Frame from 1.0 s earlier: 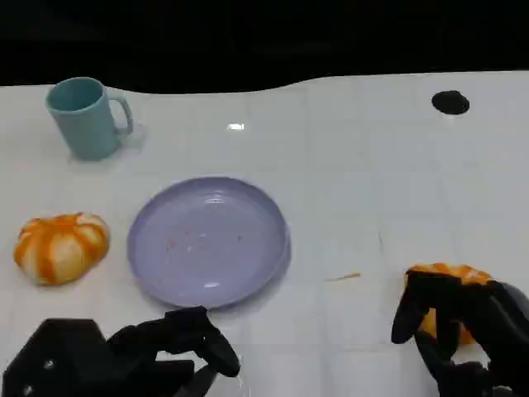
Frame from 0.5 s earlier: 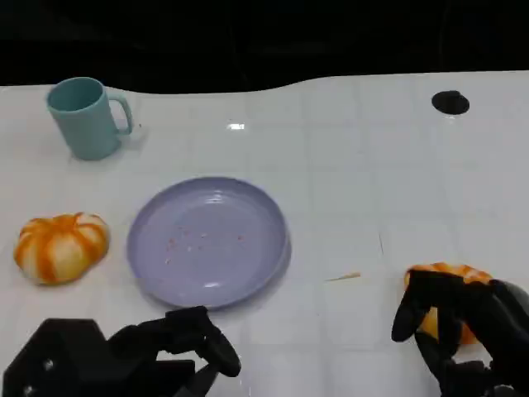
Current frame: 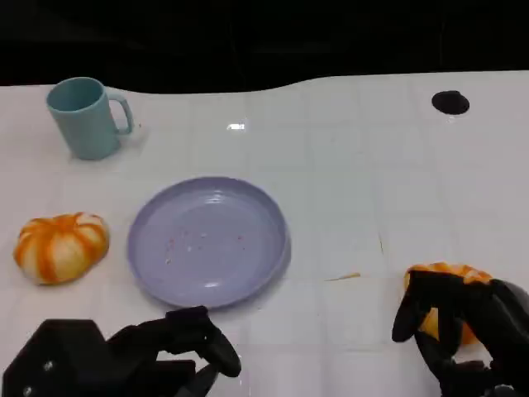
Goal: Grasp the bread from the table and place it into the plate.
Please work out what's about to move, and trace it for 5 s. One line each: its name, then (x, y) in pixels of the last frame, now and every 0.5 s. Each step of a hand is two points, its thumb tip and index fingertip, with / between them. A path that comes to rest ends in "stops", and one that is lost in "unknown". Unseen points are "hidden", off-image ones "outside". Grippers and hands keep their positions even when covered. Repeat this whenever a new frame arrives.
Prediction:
orange striped bread roll: (453, 304) (453, 304) (453, 304) (453, 304) (452, 304) (444, 293) (434, 276) (407, 257) (332, 234) (266, 233) (234, 244)
left robot hand: (213, 369)/(236, 372) (213, 369)/(236, 372) (214, 369)/(236, 373) (217, 369)/(240, 373) (220, 368)/(243, 372) (223, 368)/(245, 373) (224, 368)/(247, 373) (225, 370)/(248, 375) (231, 374)/(254, 379) (241, 381)/(264, 386) (247, 383)/(270, 388)
right robot hand: (418, 333)/(398, 337) (423, 331)/(389, 302) (434, 340)/(401, 273) (440, 355)/(412, 258) (439, 350)/(419, 267) (431, 332)/(416, 264) (420, 309)/(408, 254) (390, 291)/(382, 242) (317, 269)/(310, 224) (255, 265)/(242, 215) (232, 271)/(207, 207)

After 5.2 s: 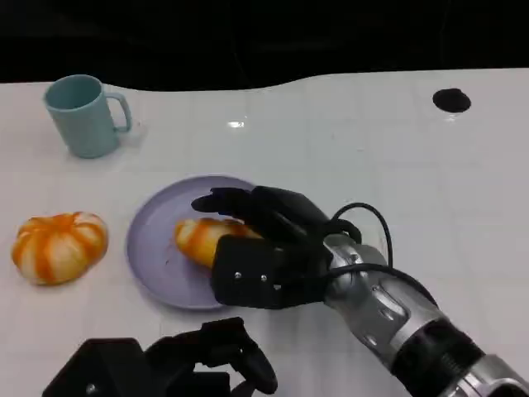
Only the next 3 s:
orange striped bread roll: (221, 248) (218, 263) stops
left robot hand: (250, 384)/(272, 390) (248, 382)/(271, 388) (244, 376)/(266, 381) (242, 375)/(263, 380) (234, 373)/(256, 377) (226, 370)/(247, 375) (215, 370)/(237, 374)
right robot hand: (223, 274)/(193, 204) (221, 281)/(203, 203) (271, 300)/(246, 216) (339, 320)/(307, 251) (390, 326)/(362, 301) (430, 333)/(405, 343) (426, 342)/(402, 350)

